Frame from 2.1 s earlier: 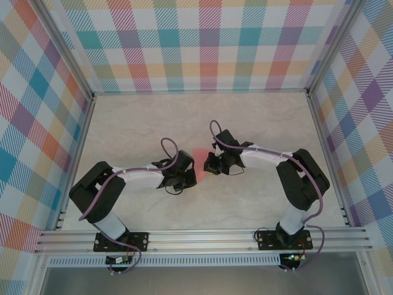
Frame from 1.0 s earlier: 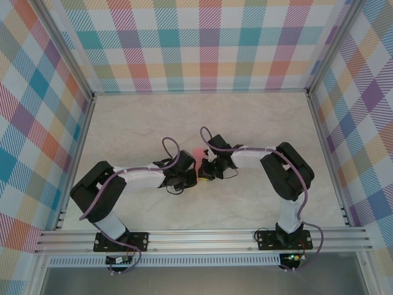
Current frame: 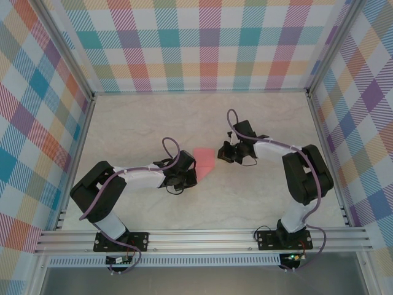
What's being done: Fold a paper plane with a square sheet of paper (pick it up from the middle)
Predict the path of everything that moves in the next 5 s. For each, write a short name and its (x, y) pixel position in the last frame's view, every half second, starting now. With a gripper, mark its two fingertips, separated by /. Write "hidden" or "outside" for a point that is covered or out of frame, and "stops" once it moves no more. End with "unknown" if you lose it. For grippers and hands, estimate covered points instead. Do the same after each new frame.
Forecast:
robot's right gripper: (218, 158)/(218, 158) (204, 173)/(204, 173) (204, 173)/(204, 173) (204, 173)/(204, 173) (203, 173)/(203, 173) (203, 173)/(203, 173) (203, 173)/(203, 173) (202, 173)/(202, 173) (198, 178)/(198, 178) (205, 170)/(205, 170) (220, 155)/(222, 156)

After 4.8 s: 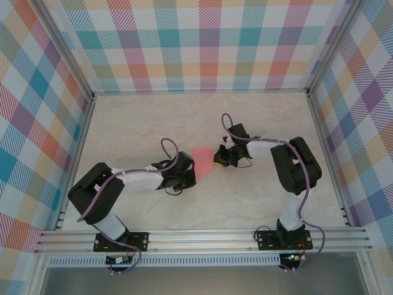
pink folded paper: (201, 163) (200, 163) (200, 163) (200, 163) (200, 163) (205, 161) (217, 158) (221, 159) (218, 161) stops
robot's left gripper: (193, 183)/(193, 183) (192, 177)/(198, 176) (190, 171)/(195, 171) (186, 172)/(190, 172) (185, 172)/(189, 172) (183, 174)/(192, 174) (186, 172)/(200, 172) (184, 168)/(198, 168) (192, 171)/(206, 176) (200, 176)/(207, 182) (203, 177)/(207, 182)
robot's right gripper: (214, 162)/(214, 162) (221, 152)/(232, 156) (217, 159)/(228, 165) (206, 167)/(214, 171) (199, 169)/(205, 171) (206, 168)/(206, 168) (218, 168)/(218, 168) (219, 159)/(219, 159) (212, 165)/(212, 165) (211, 168)/(212, 168) (211, 169)/(211, 169)

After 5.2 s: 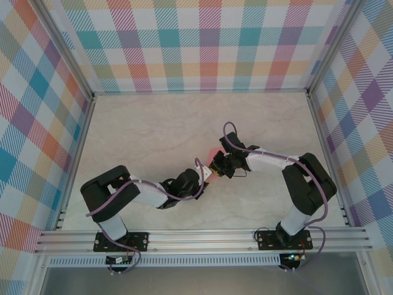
robot's left gripper: (203, 178)/(206, 181) (204, 179)/(206, 181) (206, 182)/(207, 182) (204, 183)/(205, 183) (205, 182)/(205, 183) (203, 181)/(207, 182) (197, 174)/(205, 174) (192, 170)/(201, 169) (194, 172)/(199, 171) (201, 172)/(204, 172) (206, 172)/(208, 171)
robot's right gripper: (211, 169)/(212, 171) (215, 165)/(222, 171) (217, 164)/(223, 167) (215, 167)/(220, 168) (214, 169)/(218, 171) (212, 169)/(217, 172) stops

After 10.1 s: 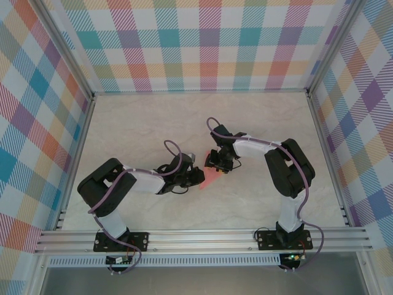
robot's left gripper: (202, 177)/(204, 177) (204, 173)/(206, 172) (204, 175)/(205, 175) (204, 176)/(204, 176) (203, 176)/(205, 175) (198, 168)/(201, 167) (203, 172)/(205, 171) (206, 173)/(208, 173) (204, 176)/(205, 175) stops
robot's right gripper: (210, 170)/(219, 173) (210, 170)/(219, 173) (210, 170)/(219, 173) (210, 170)/(219, 173) (210, 170)/(219, 173) (210, 170)/(219, 173) (210, 170)/(220, 173) (210, 170)/(220, 173) (210, 170)/(220, 173) (210, 169)/(219, 172) (217, 163)/(226, 166)

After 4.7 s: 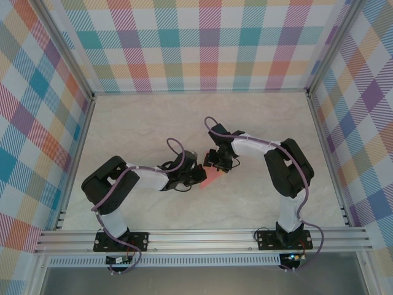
robot's right gripper: (209, 167)/(219, 170) (214, 164)/(217, 165) (209, 170)/(209, 170) (210, 170)/(210, 171) (211, 168)/(211, 168) (214, 161)/(214, 161) (220, 151)/(220, 151) (224, 149)/(225, 150) (209, 165)/(209, 165) (209, 168)/(210, 168) (209, 168)/(210, 169)

